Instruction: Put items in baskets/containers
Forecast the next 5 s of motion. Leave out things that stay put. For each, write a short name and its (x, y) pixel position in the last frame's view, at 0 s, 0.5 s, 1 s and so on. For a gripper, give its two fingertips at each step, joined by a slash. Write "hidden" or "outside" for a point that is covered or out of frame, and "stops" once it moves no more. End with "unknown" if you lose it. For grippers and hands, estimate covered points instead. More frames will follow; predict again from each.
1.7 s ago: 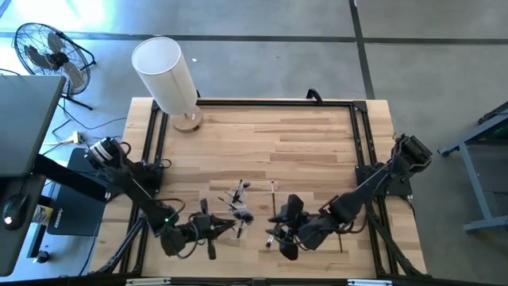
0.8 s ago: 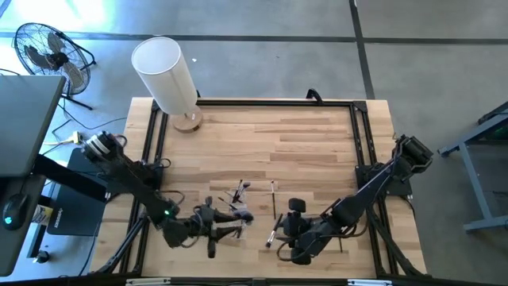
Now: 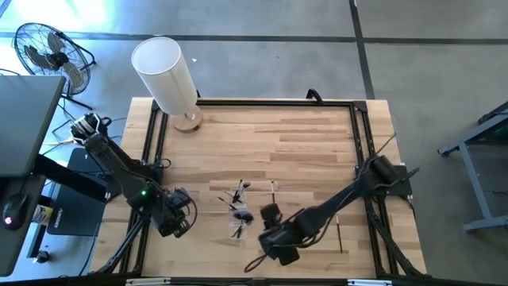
white-tipped makeup brush: hidden hidden hidden (270, 211) (234, 205) stops
robot's left gripper: (184, 218)/(184, 218) (182, 219)/(182, 219) (180, 220)/(180, 220) (183, 223)/(183, 223) (186, 223)/(186, 223) (187, 224)/(187, 224) (187, 224)/(187, 224) (193, 221)/(193, 221) (196, 217)/(196, 217) (190, 217)/(190, 217) (181, 206)/(181, 206)
robot's right gripper: (270, 241)/(266, 232) (273, 246)/(268, 240) (277, 244)/(277, 244) (273, 212)/(273, 212) (220, 199)/(220, 199) (224, 204)/(224, 204) (227, 211)/(228, 207) (255, 180)/(258, 174) (281, 168)/(286, 165) (271, 178)/(276, 175) (271, 182)/(276, 181)

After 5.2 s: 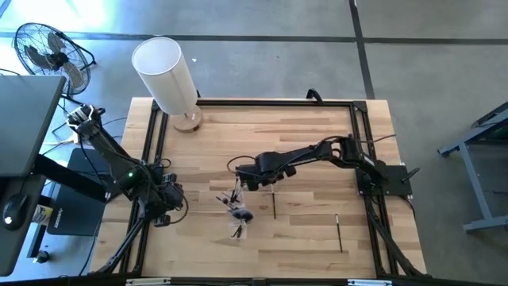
thin black makeup brush: (274, 200) (274, 204) (274, 205) (280, 205) (287, 204) (267, 199) (247, 194) (231, 195) stops
robot's left gripper: (182, 207)/(182, 207) (182, 205)/(182, 205) (183, 205)/(183, 205) (183, 205)/(183, 205) (184, 207)/(184, 207) (190, 207)/(190, 207) (190, 209)/(190, 209) (198, 197)/(198, 197) (199, 168)/(199, 168) stops
robot's right gripper: (270, 179)/(275, 177) (273, 183)/(274, 182) (271, 181)/(275, 180) (274, 191)/(276, 190) (280, 186)/(280, 186) (240, 168)/(240, 168) (228, 177)/(228, 177) (227, 188)/(228, 184) (228, 184)/(230, 179) (261, 167)/(263, 164) (313, 185)/(314, 185)

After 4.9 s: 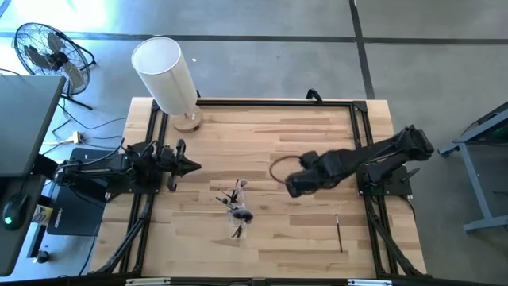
thin black makeup brush: (339, 233) (339, 233) (340, 232) (324, 222) (290, 201) (253, 194) (234, 202) (233, 210) stops
robot's right gripper: (309, 181)/(309, 181) (326, 207)/(330, 206) (333, 215)/(338, 214) (318, 207)/(319, 207) (287, 189)/(287, 189) (241, 176)/(241, 176) (228, 200)/(228, 200) (230, 205)/(232, 199) (236, 205)/(238, 195) (238, 195)/(237, 183) (282, 171)/(282, 169)

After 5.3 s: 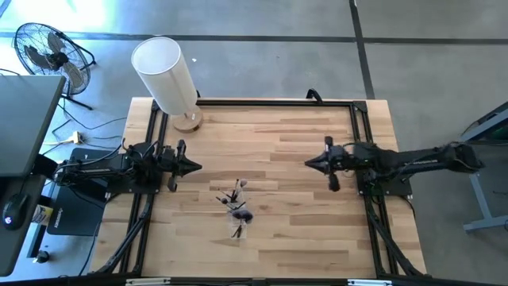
robot's right gripper: (304, 164)/(304, 163) (316, 165)/(316, 165) stops

